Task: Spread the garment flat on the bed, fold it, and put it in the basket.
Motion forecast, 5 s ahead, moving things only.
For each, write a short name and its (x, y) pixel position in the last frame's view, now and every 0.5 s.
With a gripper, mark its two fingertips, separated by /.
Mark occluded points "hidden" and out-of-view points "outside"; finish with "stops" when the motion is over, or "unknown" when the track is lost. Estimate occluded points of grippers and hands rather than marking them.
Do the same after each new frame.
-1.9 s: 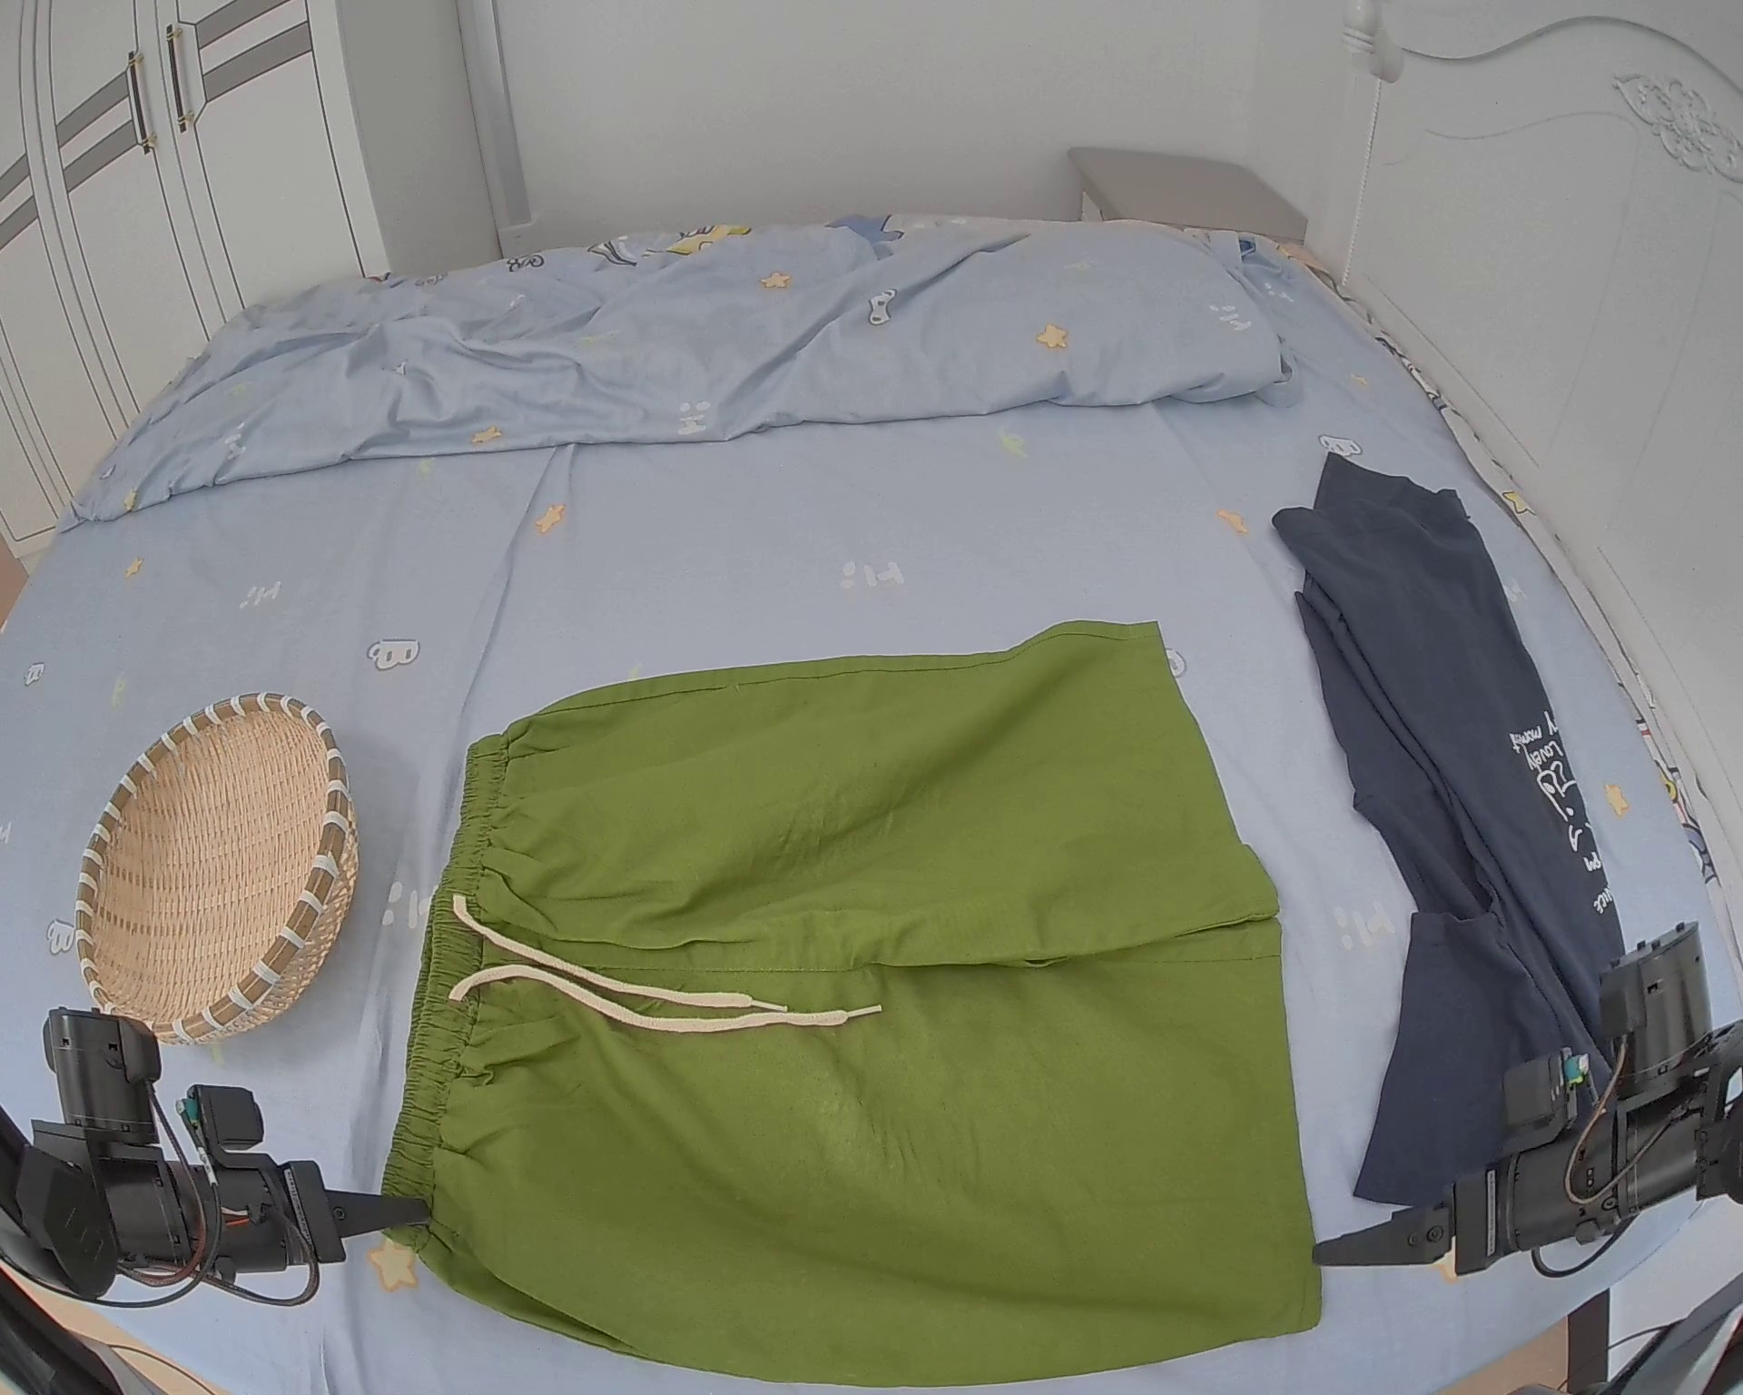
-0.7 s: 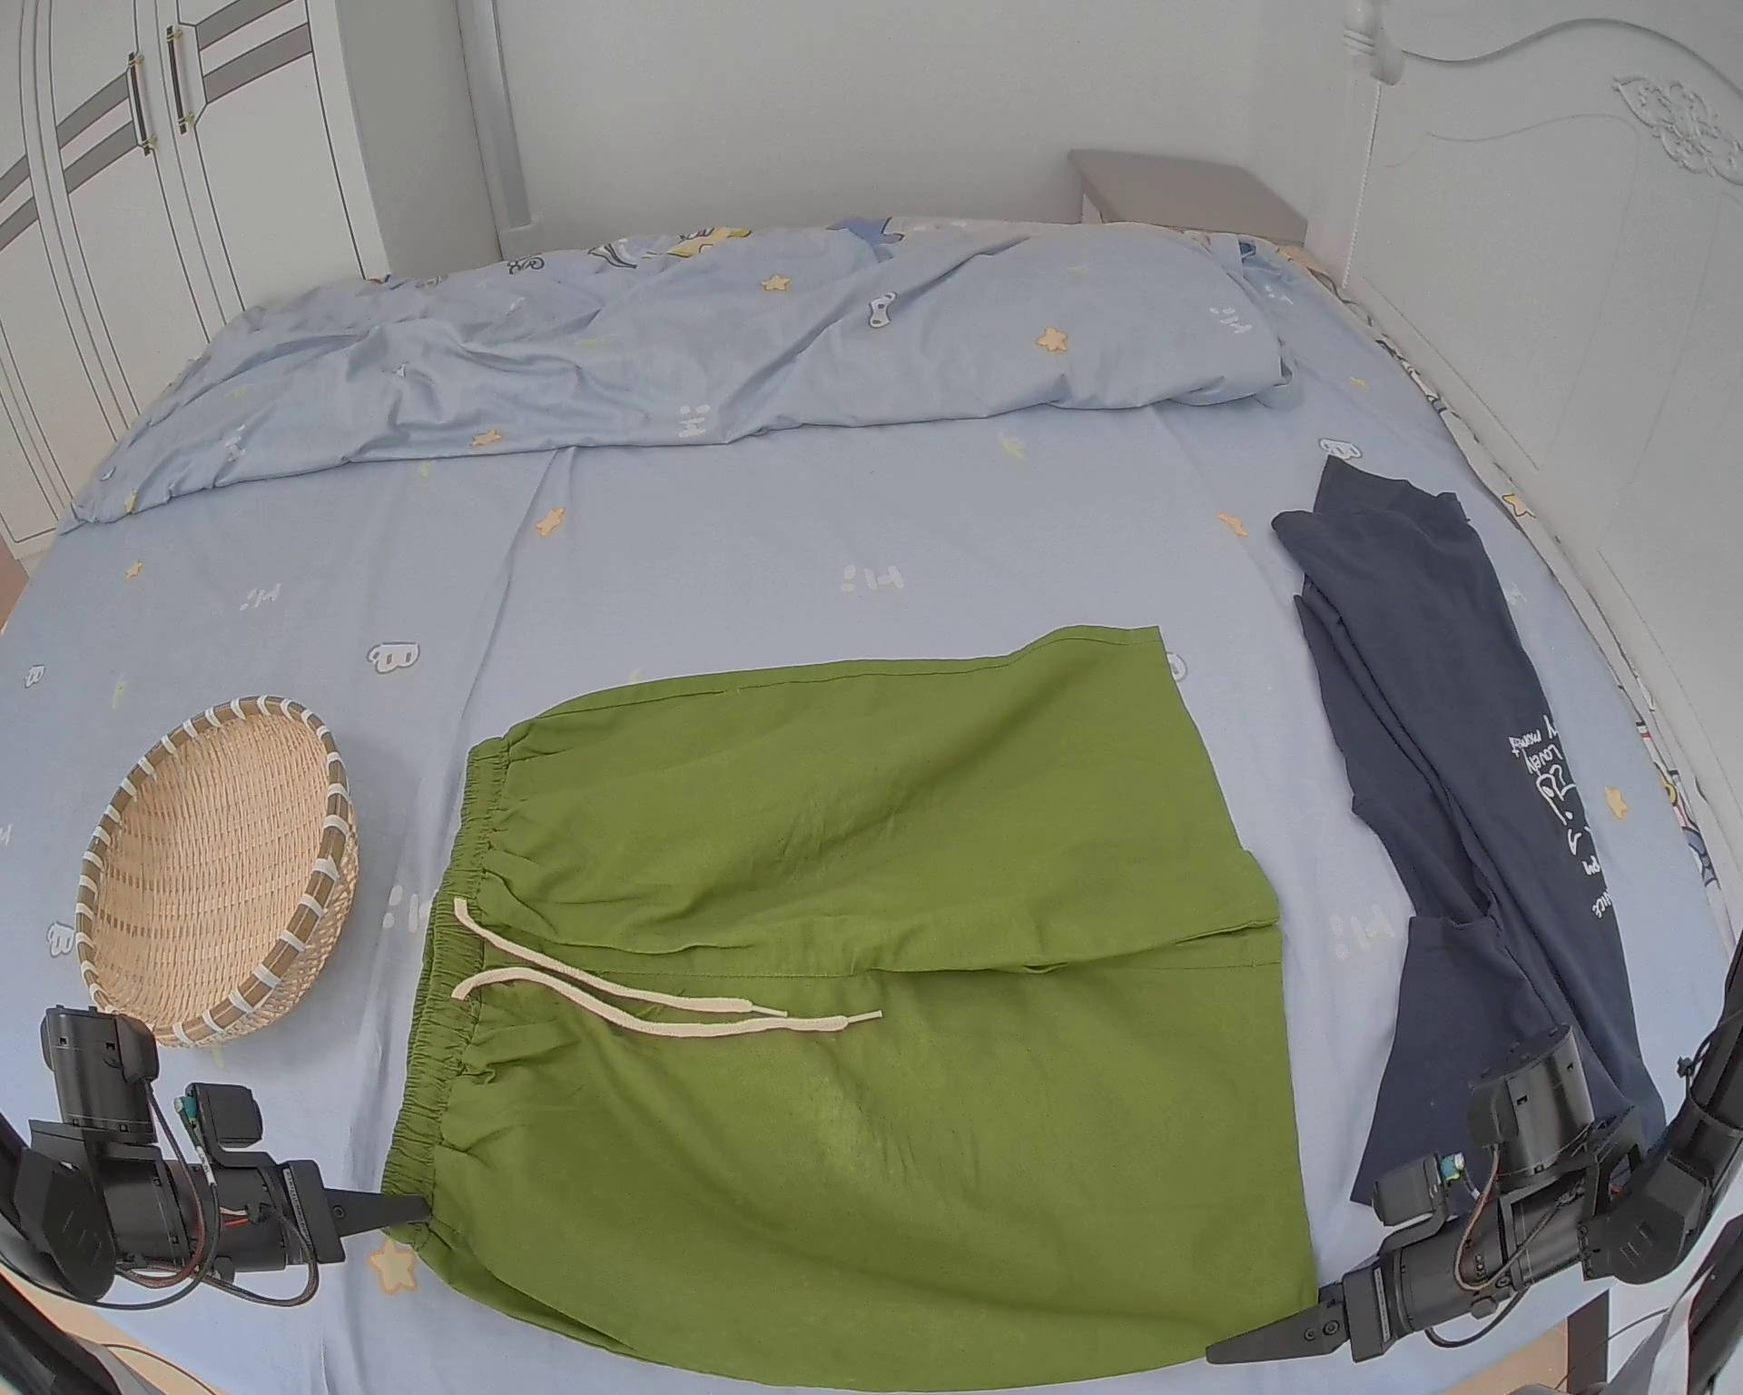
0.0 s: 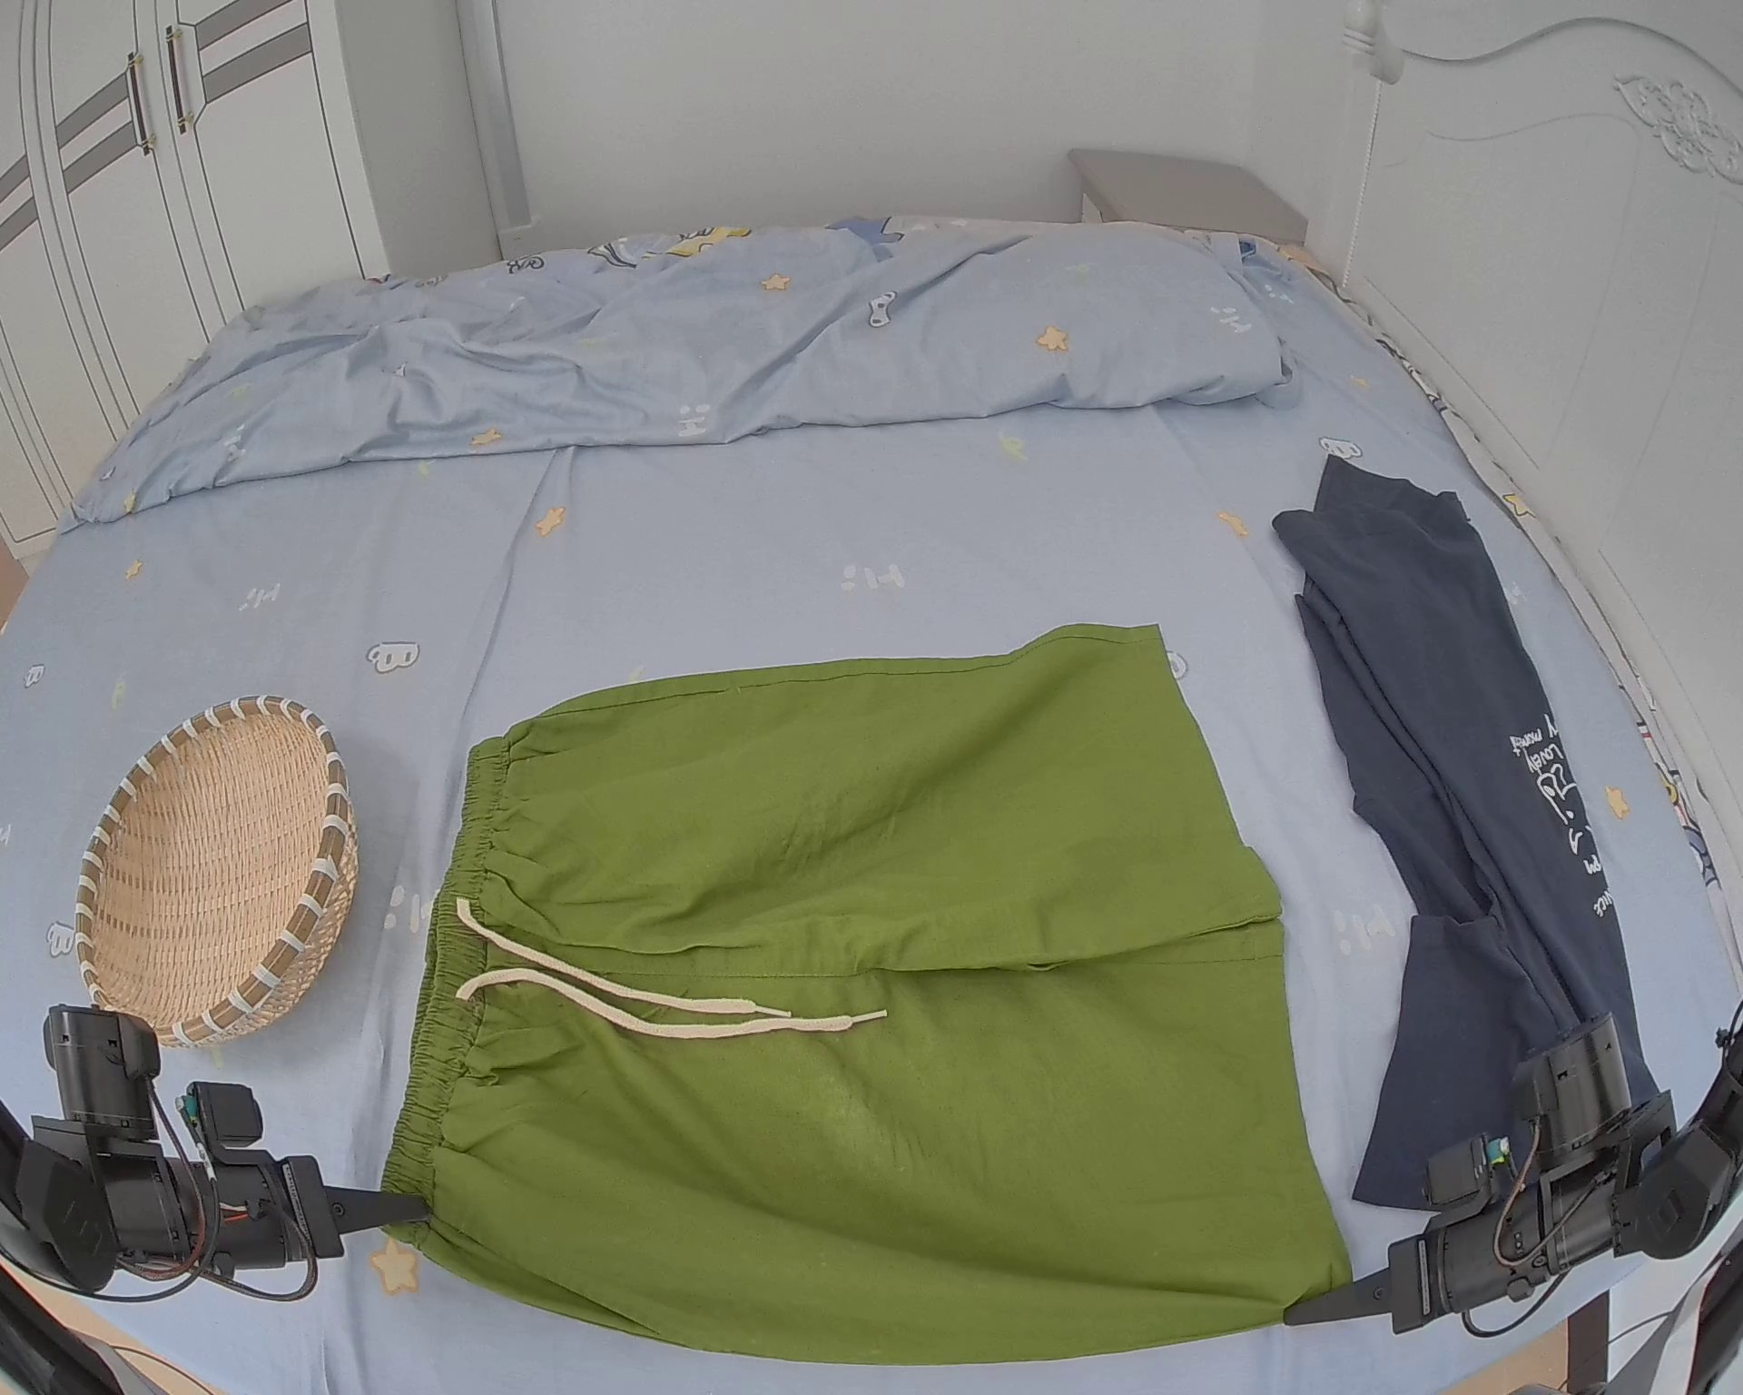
green shorts: (869, 1003) (870, 995) (868, 951) (878, 899) (886, 855) (893, 812) (885, 802) (877, 793) (866, 804) (853, 823) (850, 815)
robot's left gripper: (404, 1195)/(411, 1193) (414, 1206)/(420, 1201) (353, 1032)/(359, 1024) (347, 898)/(352, 888) (360, 826)/(366, 815) (385, 761)/(391, 750) (408, 726)/(413, 715) (411, 721)/(417, 710) (418, 719)/(424, 709) (415, 743)/(445, 687) (431, 722)/(482, 617)
robot's right gripper: (1283, 1320)/(1289, 1318) (1290, 1244)/(1296, 1243) (1375, 1038)/(1378, 1038) (1412, 925)/(1413, 927) (1316, 695)/(1320, 702) (1249, 589)/(1255, 597) (1234, 539)/(1240, 546) (1210, 560)/(1216, 566) (1189, 595)/(1195, 600) (1147, 604)/(1206, 653) (1148, 681)/(1216, 729)

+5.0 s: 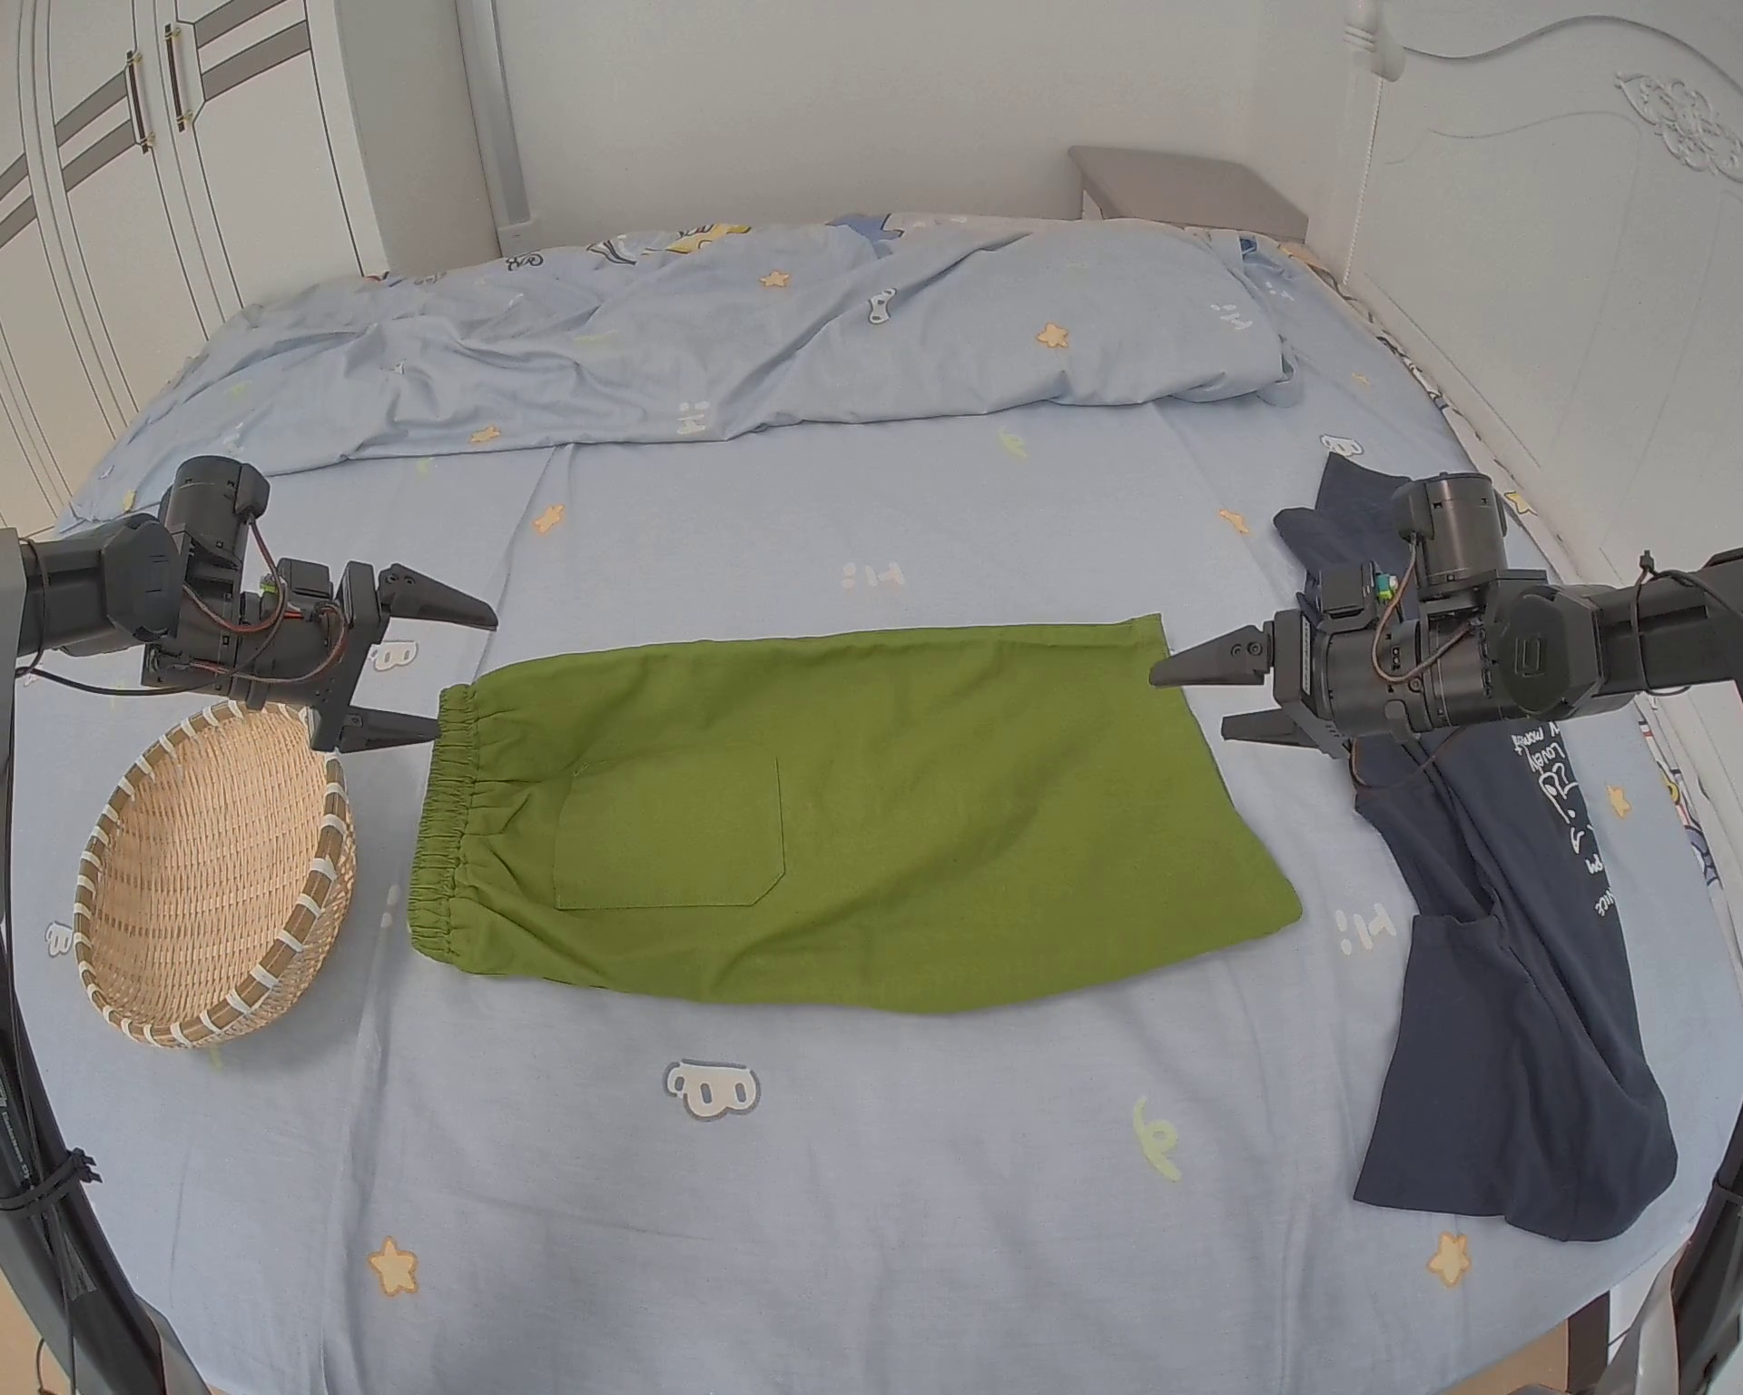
robot's left gripper: (431, 722)/(482, 617) (417, 807)/(471, 722) (425, 831)/(494, 768) (431, 860)/(508, 813) (445, 871)/(518, 818) (471, 875)/(534, 812) (492, 852)/(501, 842) (490, 830)/(499, 820) stops
robot's right gripper: (1148, 681)/(1216, 729) (1212, 729)/(1278, 778) (1241, 720)/(1304, 771) (1242, 717)/(1306, 768) (1242, 718)/(1306, 769) (1244, 717)/(1308, 768) (1259, 731)/(1321, 782) (1213, 836)/(1279, 867) (1167, 874)/(1228, 907) (1202, 858)/(1222, 887) (1226, 869)/(1228, 874)

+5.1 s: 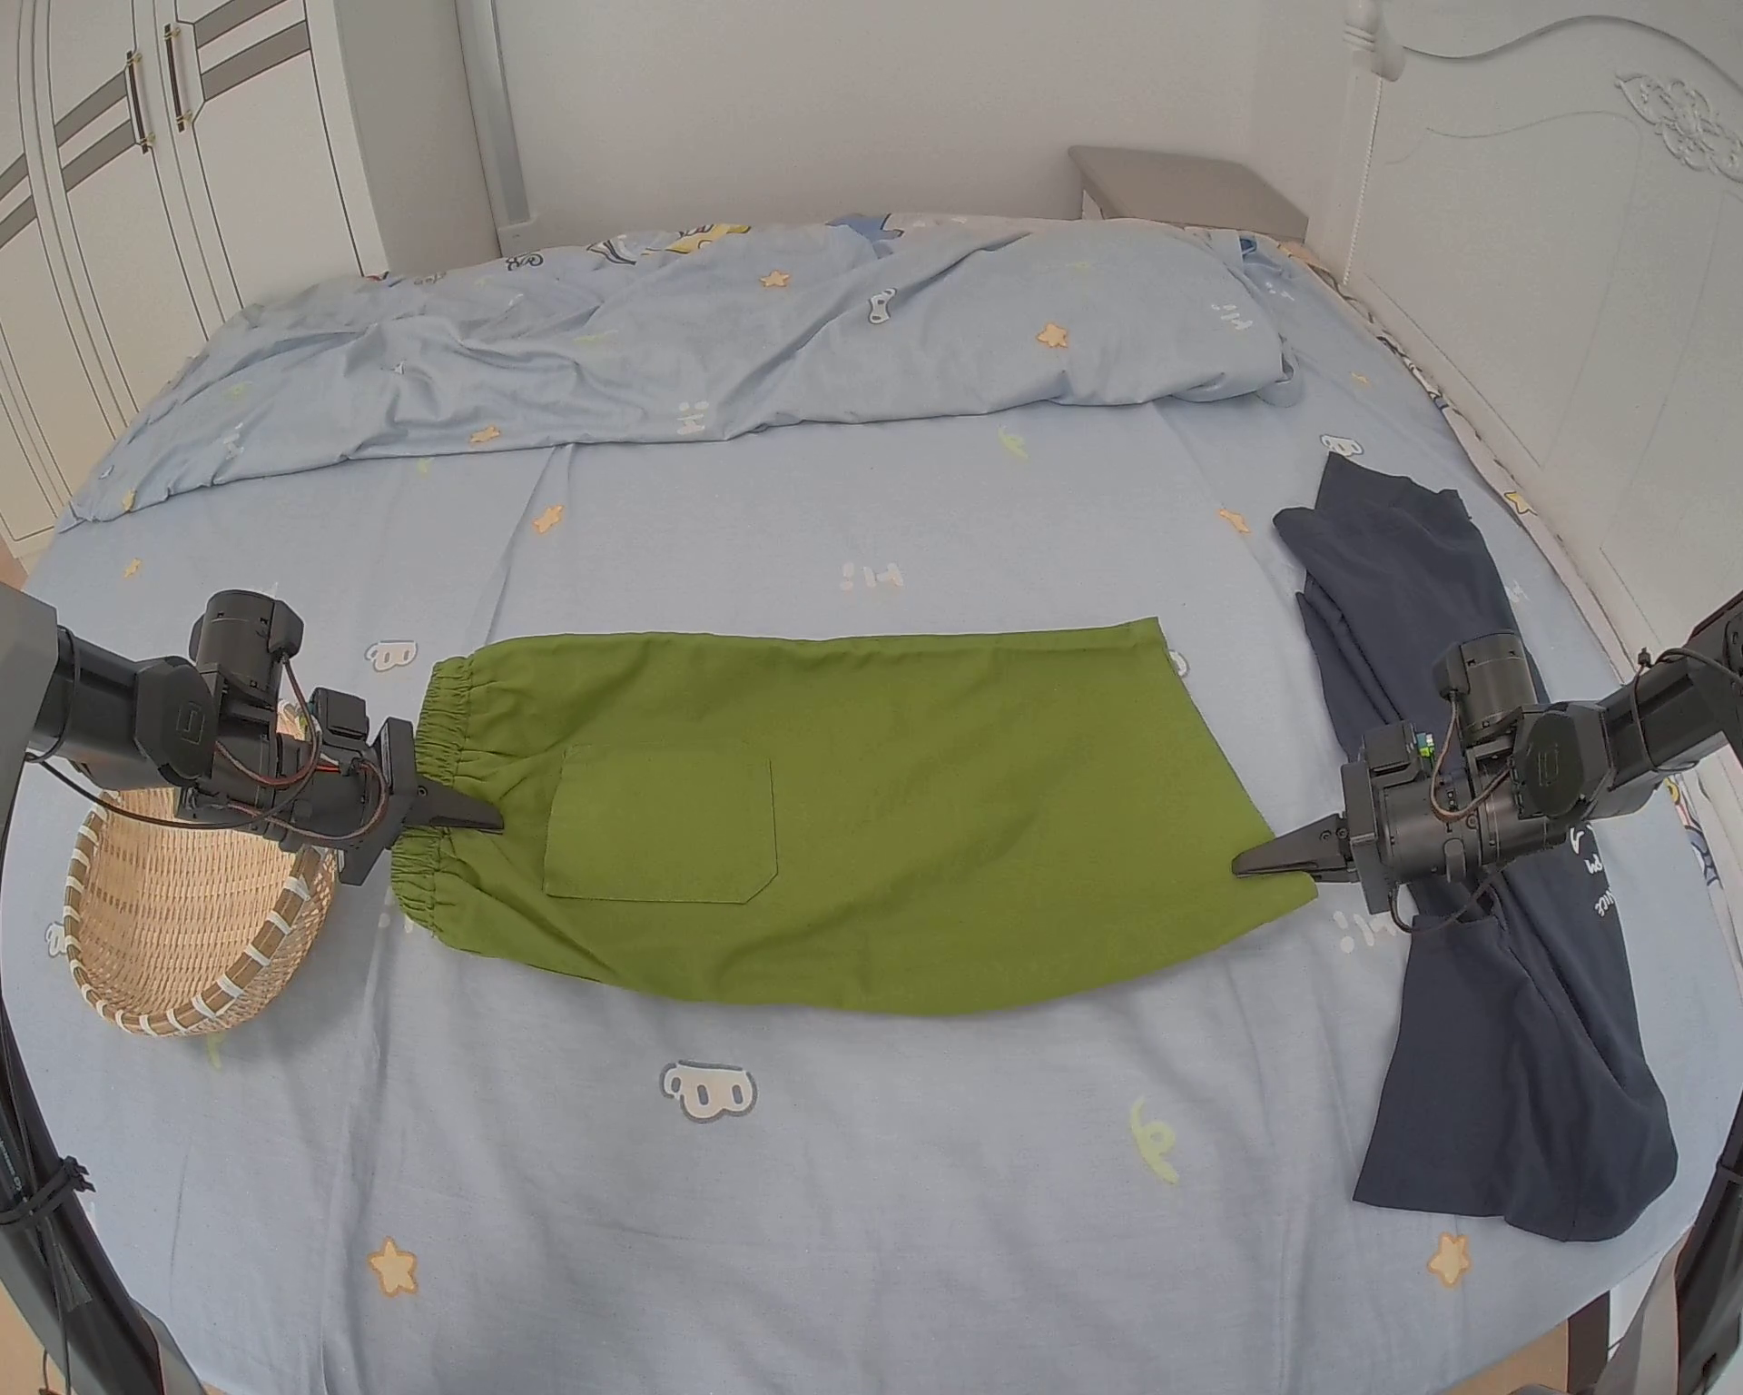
green shorts: (842, 815) (848, 946) (849, 1072) (833, 1146) (785, 1143) (711, 1126) (674, 1113) (709, 1099) (804, 1113) (864, 1119) (882, 1128)
robot's left gripper: (480, 824)/(488, 813) (462, 906)/(471, 895) (415, 1099)/(424, 1091) (396, 1143)/(405, 1137) (362, 1124)/(372, 1119) (263, 1036)/(276, 1034) (249, 997)/(264, 995) (385, 956)/(406, 953) (625, 974)/(653, 975) (816, 1021)/(847, 1025) (911, 1062)/(943, 1067)
robot's right gripper: (1231, 868)/(1234, 873) (1279, 956)/(1281, 960) (1313, 1156)/(1315, 1157) (1315, 1206)/(1320, 1207) (1318, 1140)/(1343, 1149) (1389, 939)/(1401, 958) (1406, 925)/(1412, 940) (1404, 925)/(1411, 940) (1401, 929)/(1409, 944) (1387, 935)/(1402, 951) (1380, 941)/(1398, 957)

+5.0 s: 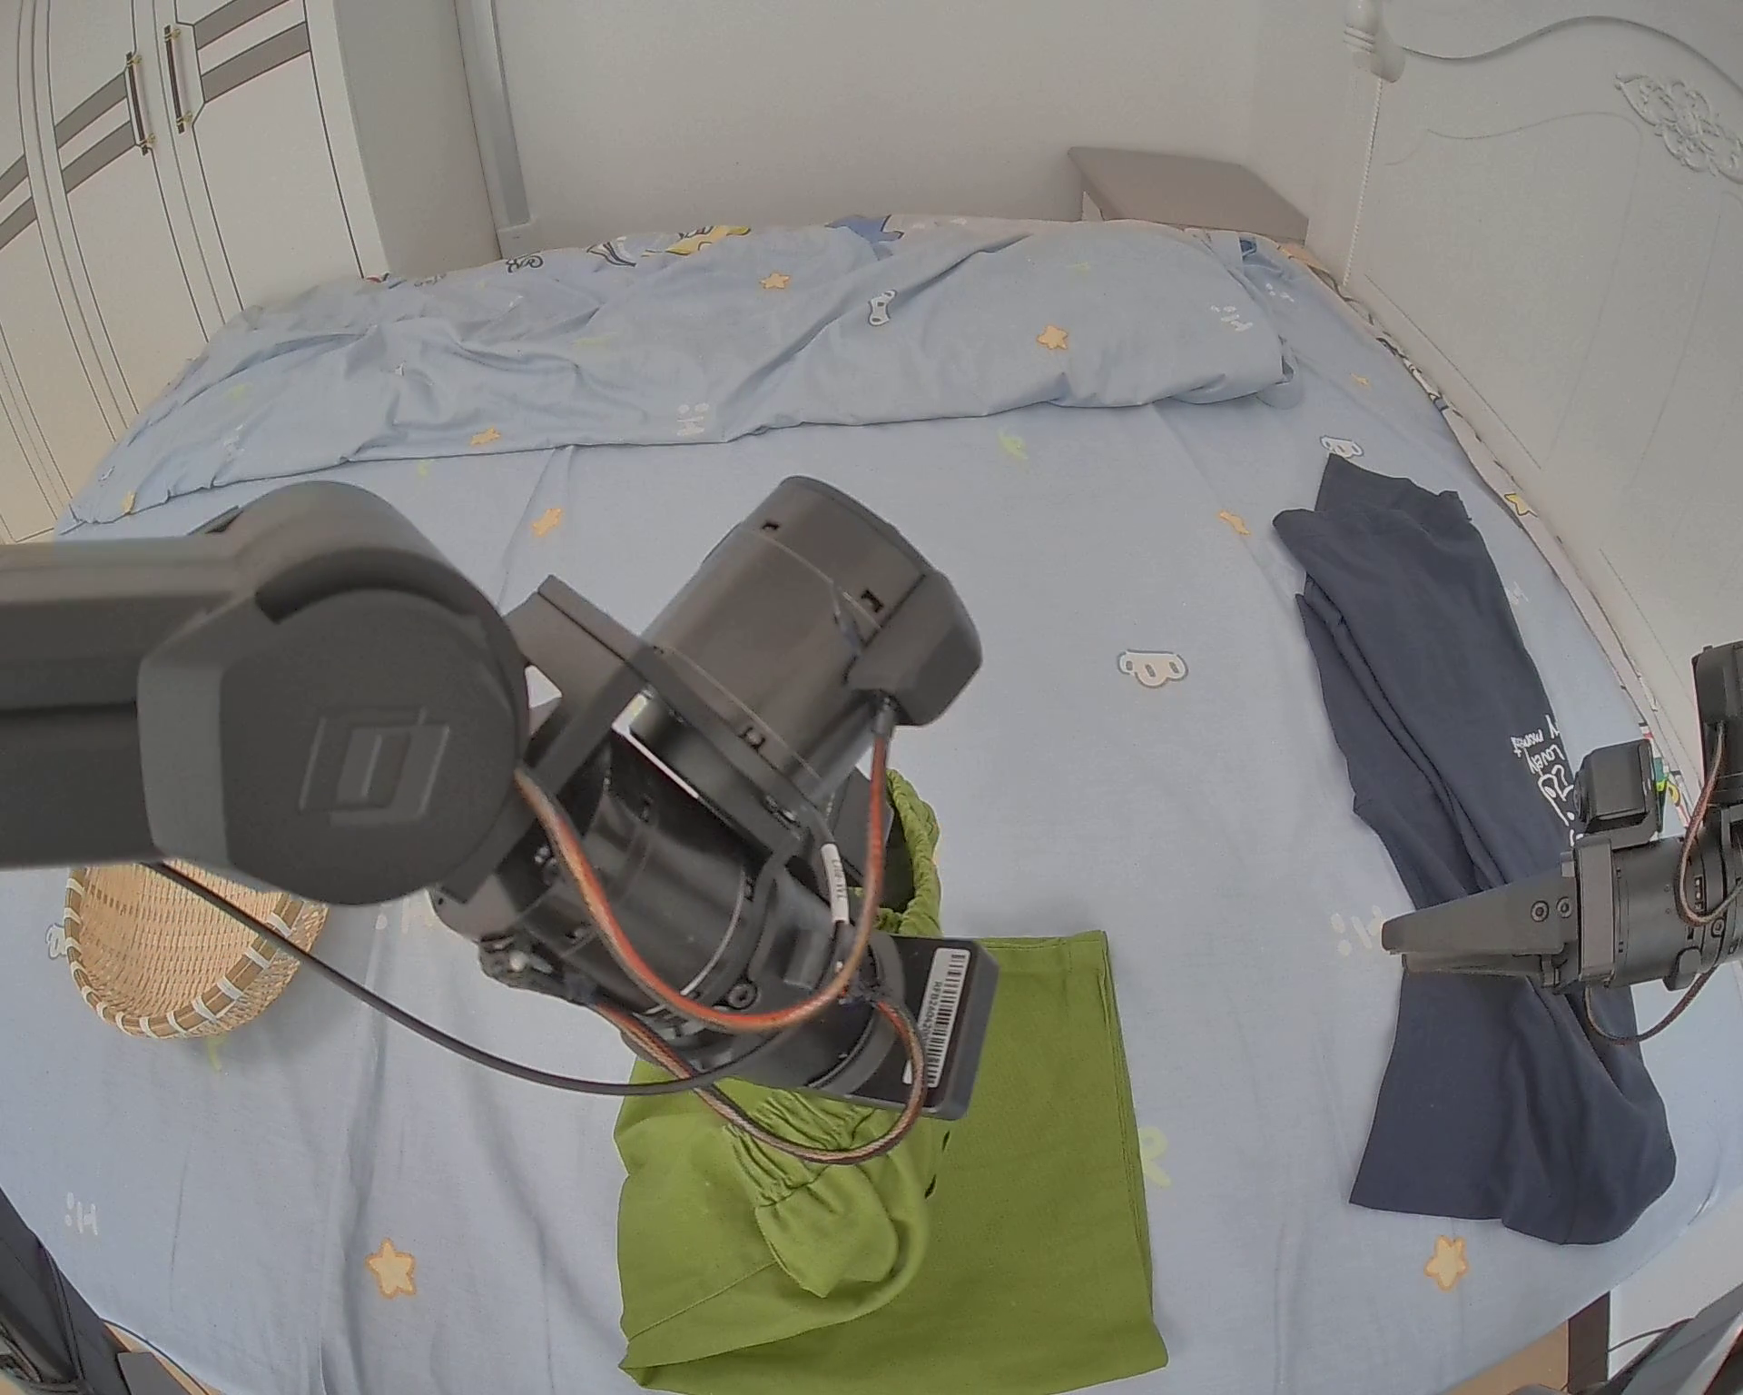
green shorts: (882, 1128) (887, 1139) (890, 1147) (890, 1147) (890, 1147) (897, 1148) (908, 1150) (909, 1149) (905, 1138) (880, 1100) (764, 1008)
robot's left gripper: (911, 1062)/(943, 1067) (890, 1105)/(1107, 1146) (959, 1011)/(1177, 994) (625, 1012)/(747, 974) (616, 1076)/(709, 1051) (636, 1089)/(725, 1063) (668, 1104)/(756, 1082) (730, 1117)/(819, 1093) (789, 1138)/(797, 1136) (782, 1034)/(789, 1026) (700, 917)/(708, 908)
robot's right gripper: (1380, 941)/(1398, 957) (1379, 940)/(1397, 957) (1372, 955)/(1390, 968) (1205, 1098)/(1250, 1059) (979, 1264)/(1072, 1197) (970, 1338)/(1068, 1276) (1033, 1334)/(1120, 1277) (1042, 1331)/(1123, 1274) (1064, 1282)/(1129, 1229) (1207, 929)/(1249, 941) (1264, 843)/(1299, 869)

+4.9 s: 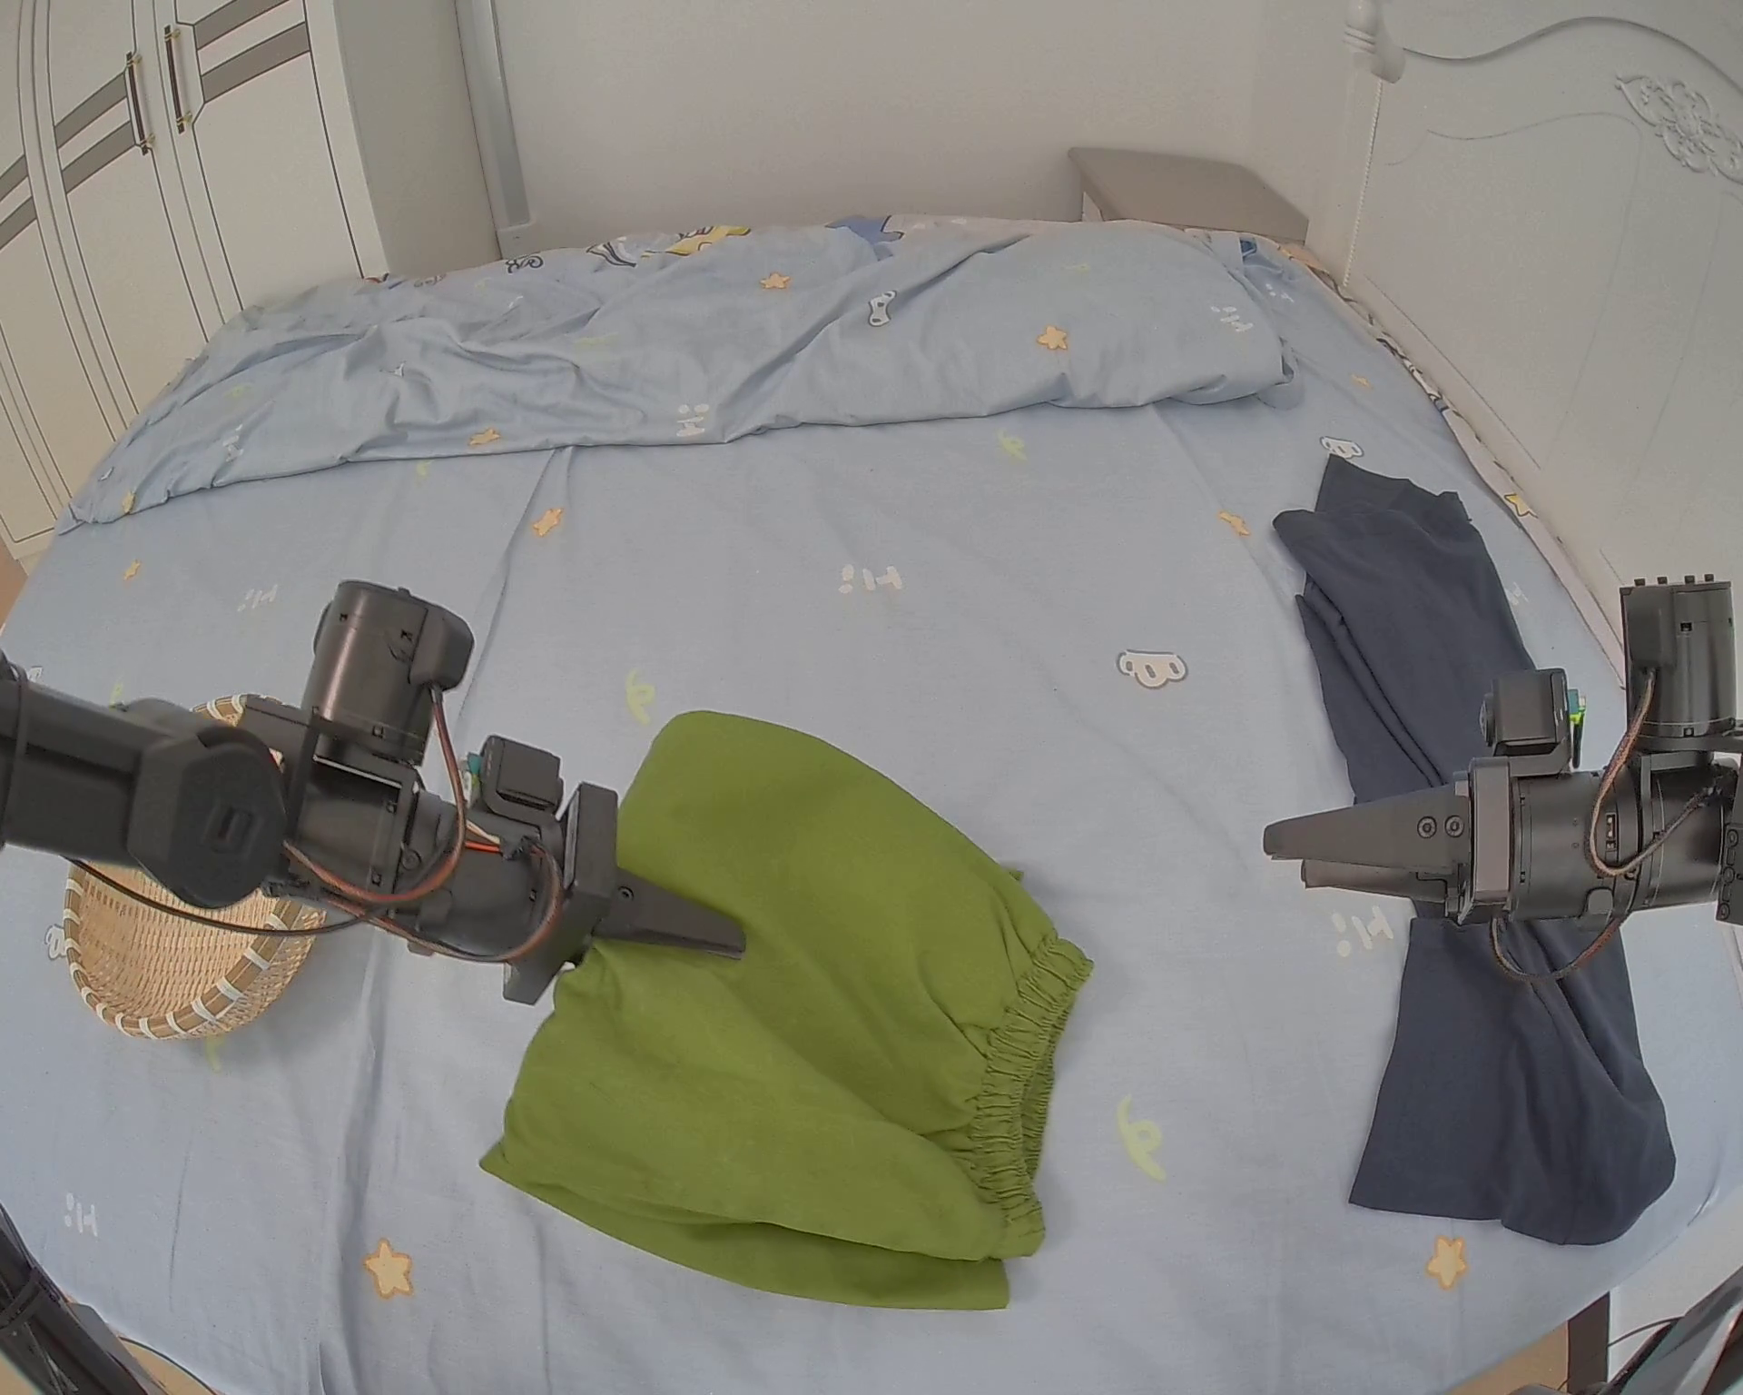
green shorts: (793, 1022) (648, 954) (646, 950) (624, 883) (587, 774) (504, 736) (469, 788) (461, 834) stops
woven wicker basket: (201, 864) (226, 872) (316, 895) (376, 912) (417, 924) (425, 926) (422, 921) (419, 916) (426, 918) stops
robot's left gripper: (724, 935)/(732, 927) (605, 856)/(613, 848) (608, 842)/(616, 834) (654, 865)/(664, 859) (575, 665)/(585, 659) (398, 527)/(406, 519) (367, 696)/(373, 688) (324, 813)/(330, 806) (352, 883)/(360, 878) (322, 918)/(415, 862) (241, 862)/(353, 805)
robot's right gripper: (1261, 845)/(1297, 871) (1258, 852)/(1294, 877) (1261, 849)/(1296, 875) (1271, 841)/(1304, 865) (1283, 827)/(1314, 853) (1290, 821)/(1320, 847) (1293, 826)/(1321, 849) (1286, 848)/(1313, 866) (1282, 858)/(1309, 873) (1281, 861)/(1308, 875) (1297, 863)/(1328, 870)

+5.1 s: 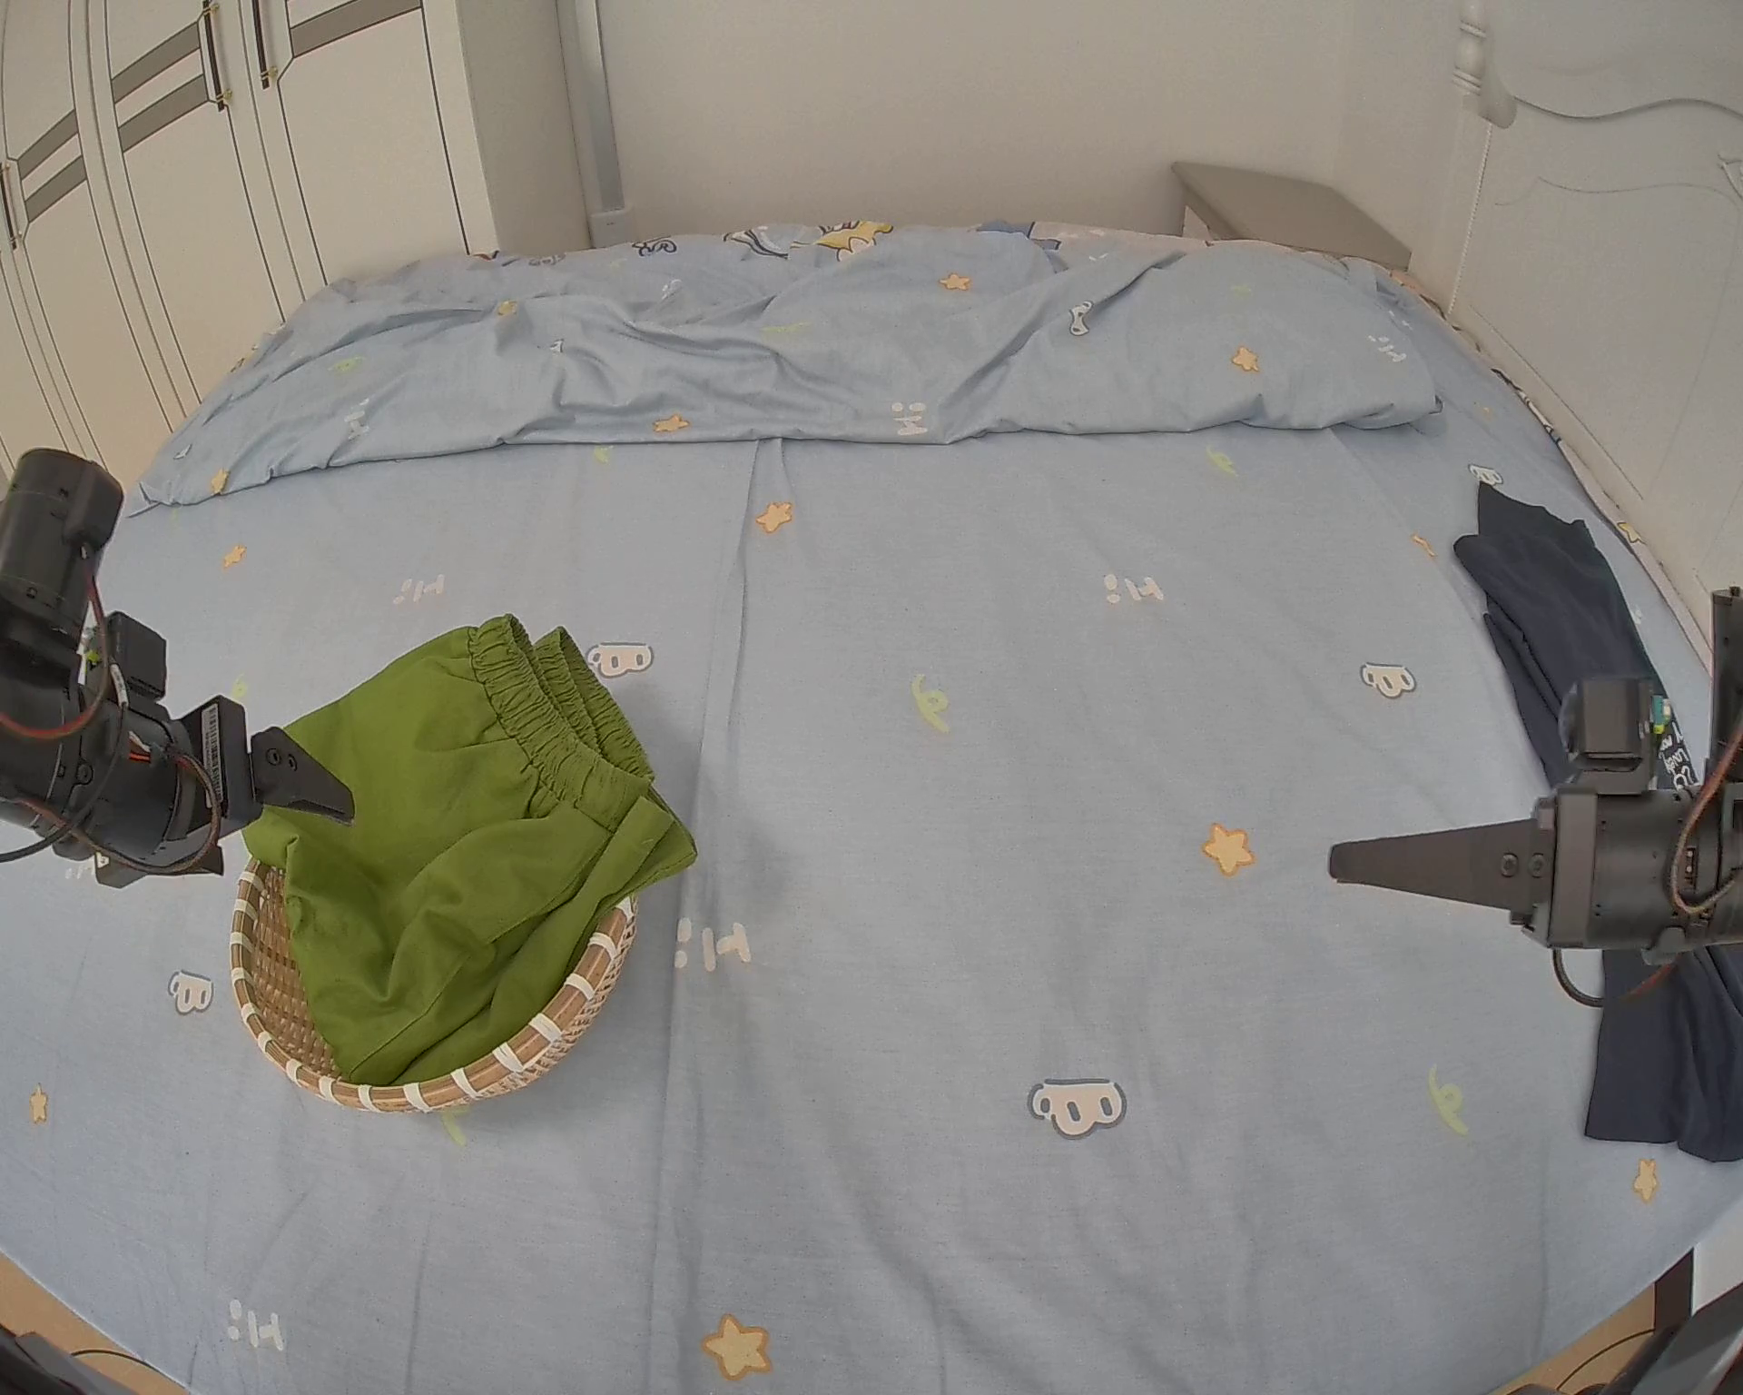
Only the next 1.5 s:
robot's left gripper: (219, 850)/(339, 796) (33, 976)/(121, 913) (50, 1224)/(102, 1191) (73, 1159)/(196, 1235)
robot's right gripper: (1325, 866)/(1354, 866) (1591, 1023)/(1594, 953) (1605, 1292)/(1627, 1154) (1574, 1289)/(1653, 1155)

